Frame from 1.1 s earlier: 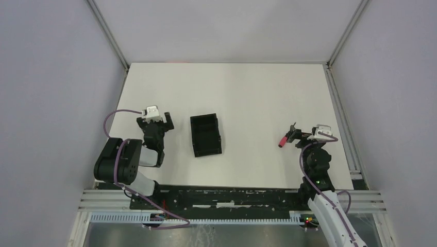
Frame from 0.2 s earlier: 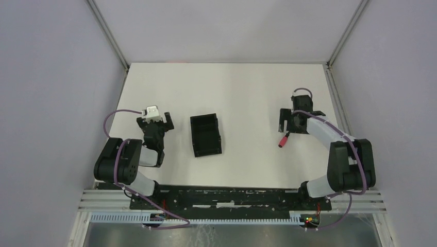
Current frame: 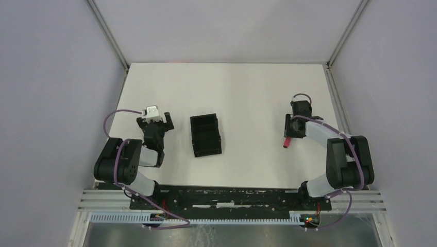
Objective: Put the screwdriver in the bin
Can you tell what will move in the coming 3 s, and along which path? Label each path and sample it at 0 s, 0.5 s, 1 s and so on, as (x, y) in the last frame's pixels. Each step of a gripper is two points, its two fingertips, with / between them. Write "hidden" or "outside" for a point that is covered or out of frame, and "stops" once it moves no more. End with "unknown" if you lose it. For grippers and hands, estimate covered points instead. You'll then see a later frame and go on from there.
red-handled screwdriver: (289, 135) (292, 109) (232, 112) (214, 125) (210, 137) (208, 140) (208, 140)
right gripper: (286, 135)/(291, 136) (290, 110)/(294, 110) (231, 114)/(236, 113) (211, 120)/(217, 117) (202, 122)/(210, 119) (220, 120)/(236, 116) (257, 122)/(284, 117)

